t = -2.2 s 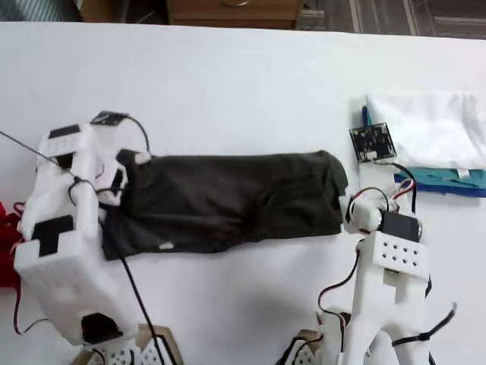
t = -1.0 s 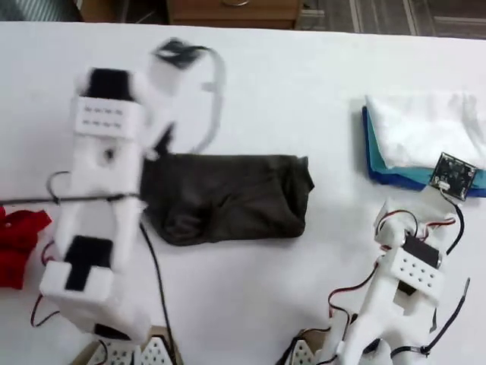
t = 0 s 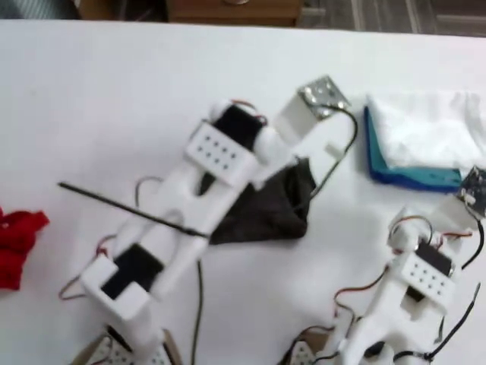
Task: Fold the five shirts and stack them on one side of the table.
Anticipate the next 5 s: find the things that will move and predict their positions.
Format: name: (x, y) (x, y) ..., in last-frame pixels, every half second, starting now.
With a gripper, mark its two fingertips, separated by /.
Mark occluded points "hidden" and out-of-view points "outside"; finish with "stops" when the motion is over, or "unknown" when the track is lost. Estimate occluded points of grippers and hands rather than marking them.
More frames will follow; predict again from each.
dark olive shirt: (251, 198) (251, 198) (251, 198) (251, 198) (251, 198) (251, 199) (255, 204) (258, 207) stops
left gripper: (276, 162)/(281, 167) (193, 150)/(208, 159) (90, 137)/(112, 144) (55, 227)/(79, 228) (70, 247)/(91, 247) (73, 249)/(94, 249) stops
right gripper: (399, 230)/(428, 245) (369, 206)/(398, 213) (331, 176)/(360, 173) (241, 146)/(266, 137) (221, 174)/(238, 165) (236, 198)/(248, 191) (252, 224)/(263, 216) (242, 174)/(257, 165) (297, 159)/(311, 155) (285, 170)/(298, 166) (287, 178)/(299, 175)

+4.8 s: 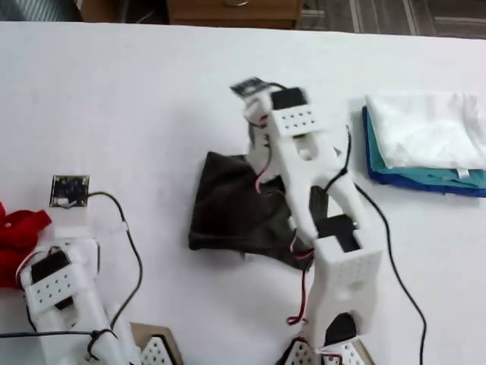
left gripper: (73, 249)/(94, 249) (76, 246)/(97, 247) (109, 179)/(131, 184) (187, 164)/(205, 169) (203, 167)/(220, 172) (182, 164)/(198, 168) (177, 157)/(193, 160) (195, 154)/(211, 157) (194, 157)/(208, 160) (190, 153)/(205, 156) (186, 156)/(201, 159)
right gripper: (266, 179)/(278, 175) (319, 175)/(331, 174) (331, 190)/(348, 187) (312, 224)/(329, 221) (302, 245)/(319, 240) (309, 255)/(325, 251) (326, 233)/(343, 230) (327, 202)/(346, 202) (316, 195)/(331, 193) (320, 179)/(336, 178) (325, 170)/(341, 170)

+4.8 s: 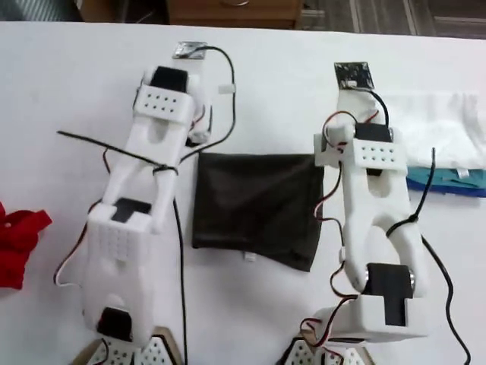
left gripper: (185, 146)/(200, 149) (189, 170)/(204, 173) (197, 194)/(211, 201) (204, 215)/(216, 224) (197, 215)/(208, 224) (190, 216)/(201, 225) (192, 222)/(202, 232) (193, 222)/(204, 232) (187, 202)/(199, 210) (184, 176)/(199, 181) (196, 179)/(211, 184)
right gripper: (327, 164)/(343, 163) (322, 179)/(338, 179) (320, 182)/(336, 181) (319, 174)/(336, 172) (312, 160)/(329, 158) (305, 146)/(322, 144) (287, 169)/(303, 167) (284, 159)/(299, 157) (289, 143)/(306, 141) (299, 179)/(317, 176) (305, 245)/(320, 241)

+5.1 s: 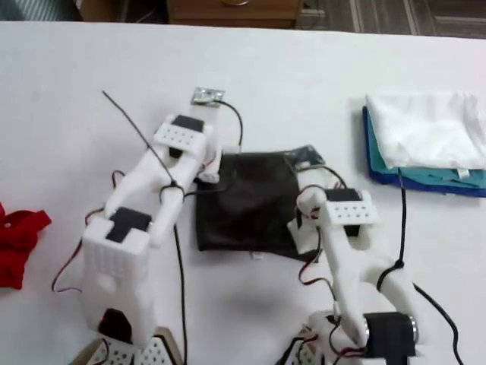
dark olive shirt: (260, 204) (262, 203) (262, 204) (262, 204) (262, 204) (261, 204) (276, 177) (348, 117) (384, 92) (411, 96) (423, 109)
left gripper: (197, 180)/(212, 185) (193, 175)/(208, 179) (185, 148)/(201, 152) (163, 143)/(180, 146) (142, 152)/(159, 154) (126, 161)/(142, 162) (105, 176)/(121, 175) (103, 180)/(120, 179) (103, 181)/(120, 179) (106, 188)/(122, 186) (97, 196)/(114, 194)
right gripper: (305, 251)/(320, 246) (319, 252)/(333, 248) (329, 226)/(348, 224) (304, 203)/(330, 200) (289, 200)/(312, 197) (289, 196)/(300, 194) (307, 164)/(314, 163) (349, 117)/(356, 117) (398, 101)/(405, 103) (435, 102)/(442, 105) (457, 114)/(463, 117)

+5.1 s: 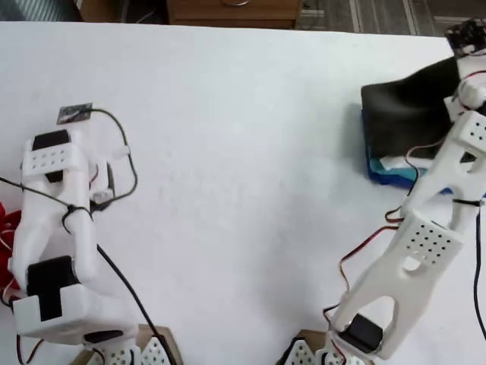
dark olive shirt: (425, 113) (433, 119) (436, 122) stops
red shirt: (14, 246) (14, 246) (14, 246) (14, 246) (14, 246) (14, 246) (14, 246) (14, 246) (14, 246) (15, 238) (36, 211)
left gripper: (95, 198)/(112, 195) (95, 198)/(112, 195) (95, 198)/(112, 195) (95, 198)/(112, 195) (94, 198)/(110, 195) (87, 198)/(104, 194) (14, 225)/(32, 221) (15, 251)/(33, 245) outside (1, 236)/(6, 233) (24, 198)/(28, 195)
right gripper: (460, 117)/(466, 120) (467, 124)/(476, 128) (446, 125)/(458, 130) (421, 131)/(435, 135) (441, 146)/(455, 148) (469, 122)/(483, 129) (460, 141)/(472, 149) (469, 138)/(481, 146) (448, 109)/(464, 116) (435, 192)/(455, 197) (356, 266)/(379, 261)

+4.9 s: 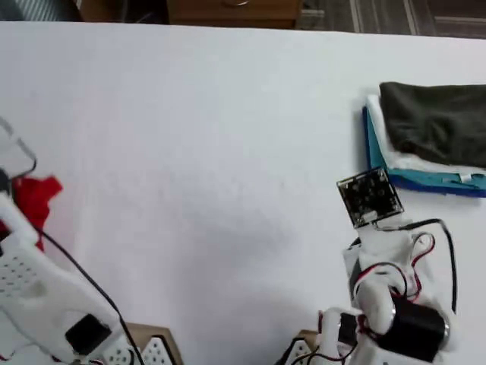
red shirt: (20, 216) (102, 193) (153, 183) (157, 190) (161, 198) (160, 196) (167, 186) (184, 166) (193, 162) (193, 161) (197, 153)
left gripper: (6, 202)/(11, 198) (93, 183)/(98, 183) (131, 176)/(136, 177) (93, 185)/(98, 185) (55, 195)/(60, 193) (57, 191)/(63, 190) (65, 169)/(70, 169) (82, 137)/(87, 137) (77, 125)/(83, 125) (61, 128)/(66, 127) (76, 129)/(81, 129)
right gripper: (357, 268)/(380, 263) (353, 259)/(375, 255) (343, 252)/(364, 247) (325, 246)/(345, 240) (307, 240)/(325, 233) (220, 252)/(231, 242) (247, 196)/(254, 191) (287, 140)/(295, 138) (249, 154)/(269, 146) (175, 228)/(187, 214) (228, 180)/(237, 173)

